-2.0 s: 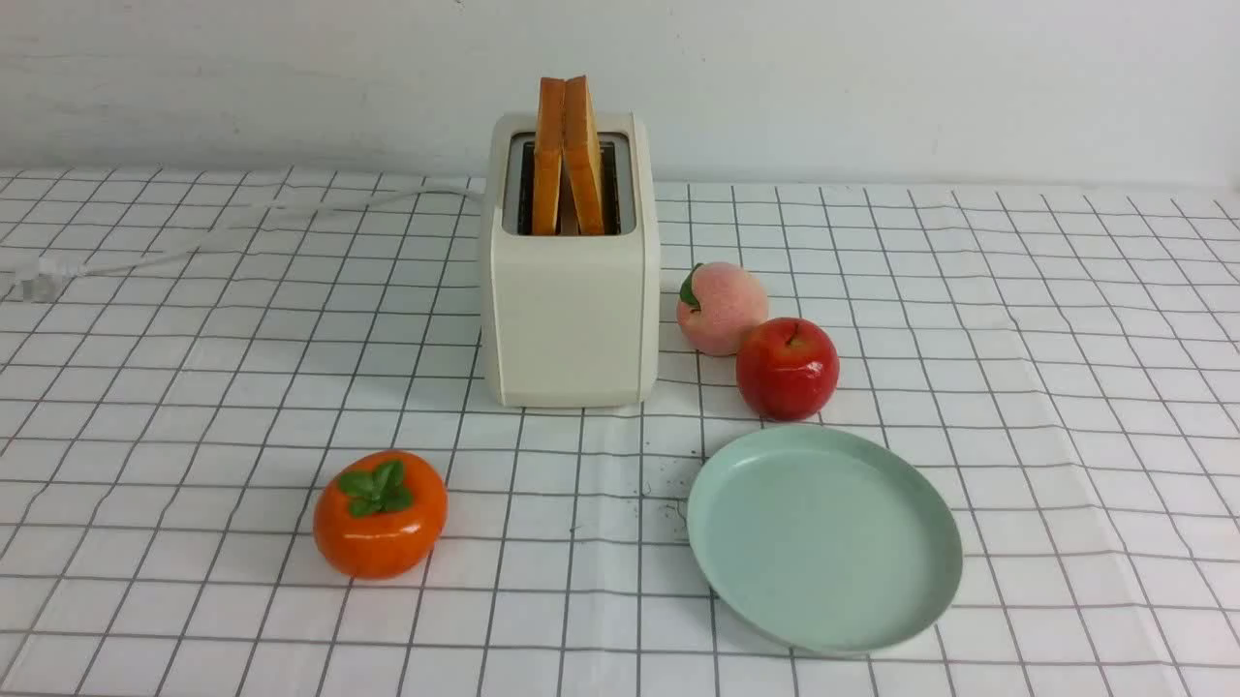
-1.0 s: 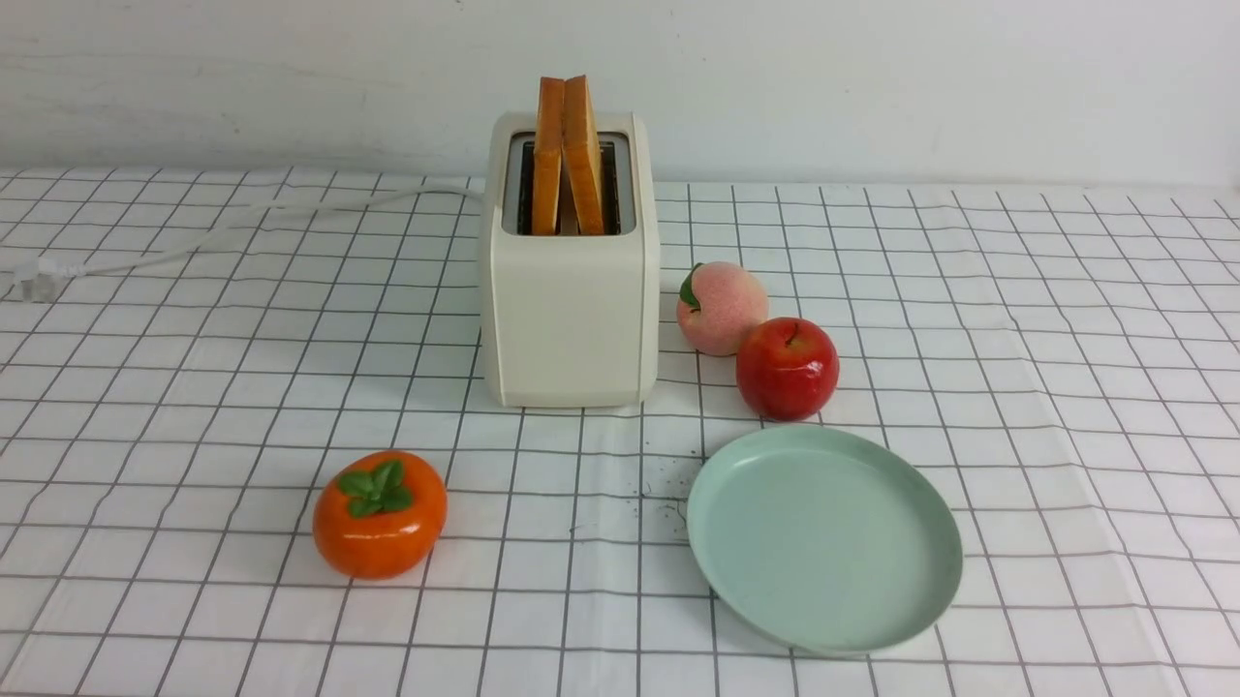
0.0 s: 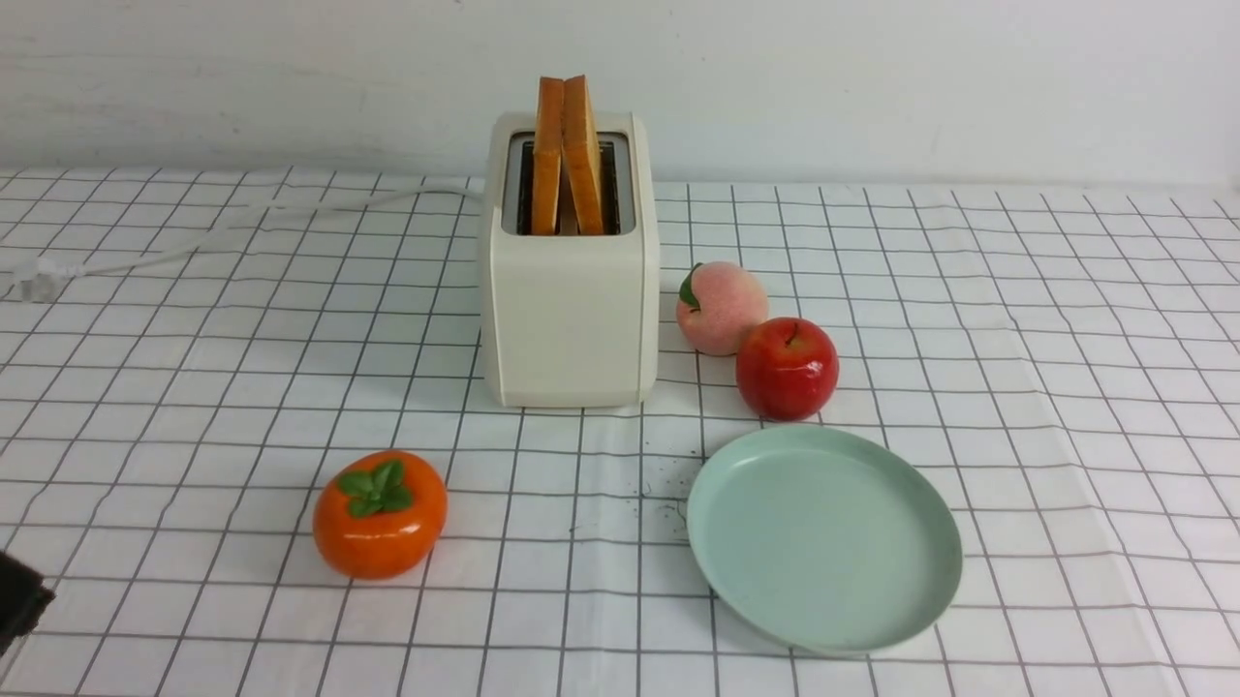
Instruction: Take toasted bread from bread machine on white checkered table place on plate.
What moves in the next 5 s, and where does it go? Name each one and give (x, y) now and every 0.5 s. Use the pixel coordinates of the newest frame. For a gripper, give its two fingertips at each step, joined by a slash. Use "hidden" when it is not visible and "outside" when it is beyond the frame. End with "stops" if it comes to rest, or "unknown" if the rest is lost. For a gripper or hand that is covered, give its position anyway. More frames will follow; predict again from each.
toasted bread slice: (548, 170) (548, 170) (548, 170) (548, 170) (546, 168) (542, 168) (601, 239) (659, 309) (717, 379) (866, 513) (868, 529)
robot's left gripper: outside (278, 368)/(278, 368) (484, 204)/(514, 205) (514, 178)/(574, 183) (519, 161)/(564, 174) (533, 142)/(577, 155) (541, 146)/(556, 150) outside (616, 223)/(636, 220) (837, 447)/(855, 448) (835, 463)/(852, 463)

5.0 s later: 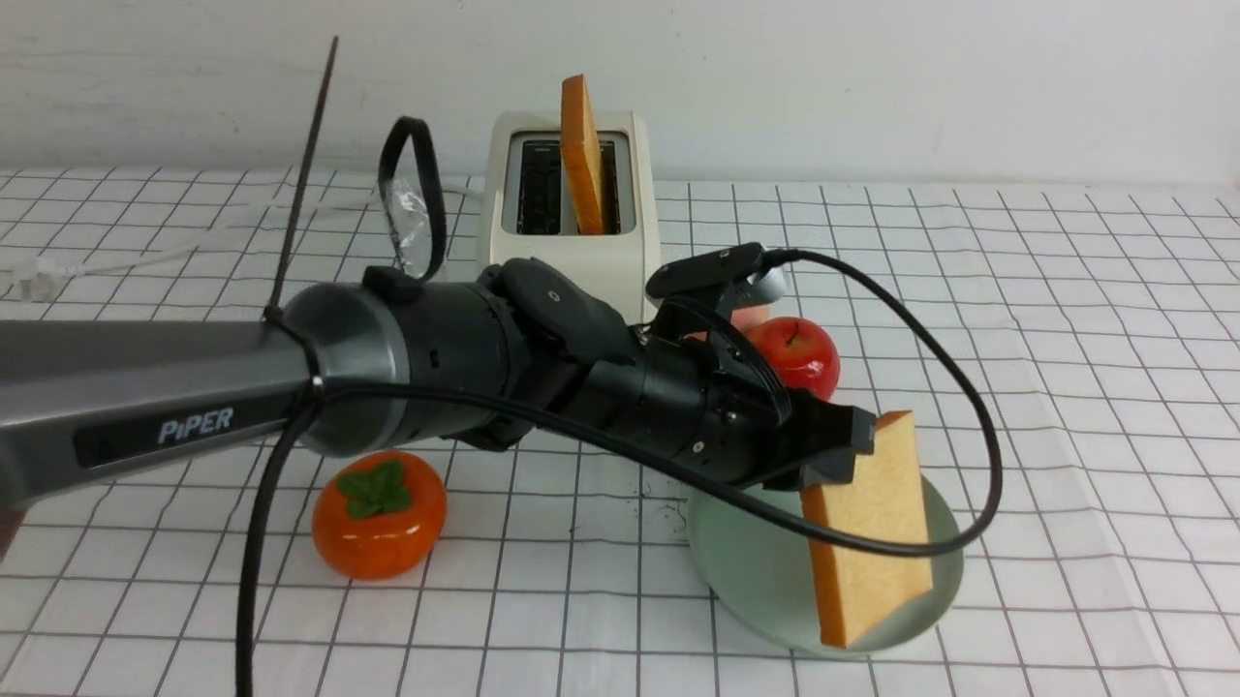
toasted bread slice: (868, 529) (853, 529) (800, 540) stops
robot's left gripper: (835, 463)/(852, 463) (812, 464)/(862, 465) (794, 401)/(871, 409) (842, 247)/(844, 248) (433, 231)/(433, 231) (200, 679)/(200, 679) outside stops
robot's right gripper: outside outside outside outside outside outside (1177, 501)/(1192, 503) (776, 234)/(792, 231) (503, 135)/(586, 118) (558, 129)/(619, 122) (577, 120)/(592, 119)

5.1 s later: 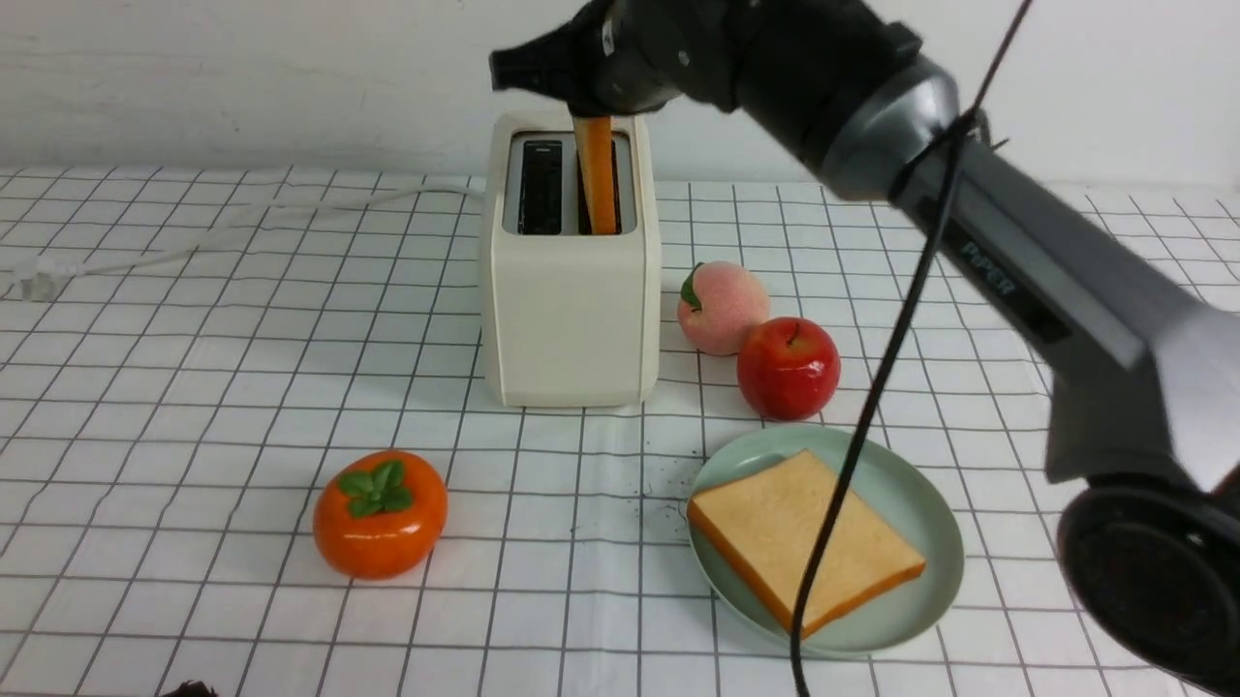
toasted bread slice: (806, 544) (806, 544) (806, 544) (806, 544) (806, 544) (775, 536) (787, 544) (765, 542) stops
toasted bread slice: (597, 143) (865, 251) (1133, 358) (885, 521) (808, 461) (806, 474) (796, 469) (787, 500) (796, 511) (804, 523) (810, 530)
pale green plate: (825, 538) (825, 538) (825, 538) (825, 538) (825, 538) (796, 532) (794, 532) (775, 536) stops
robot's right gripper: (578, 82)/(595, 81) outside (1148, 263)/(1175, 259) (909, 440)/(926, 443) (835, 397)/(846, 401) (860, 421)/(870, 426) (837, 393)/(846, 398) (831, 441)/(845, 448) (885, 408)/(957, 418) (1224, 353)/(1228, 353) outside

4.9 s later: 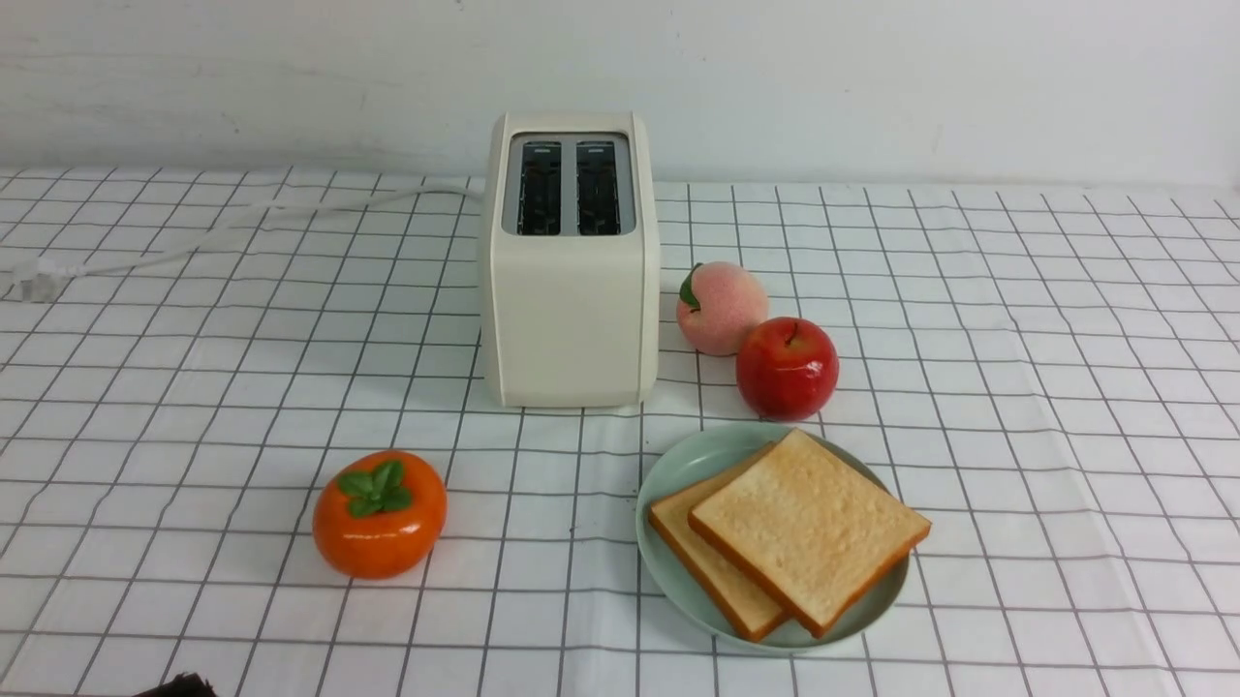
robot's left gripper: outside outside outside outside outside (81, 614)/(115, 626) outside outside stops

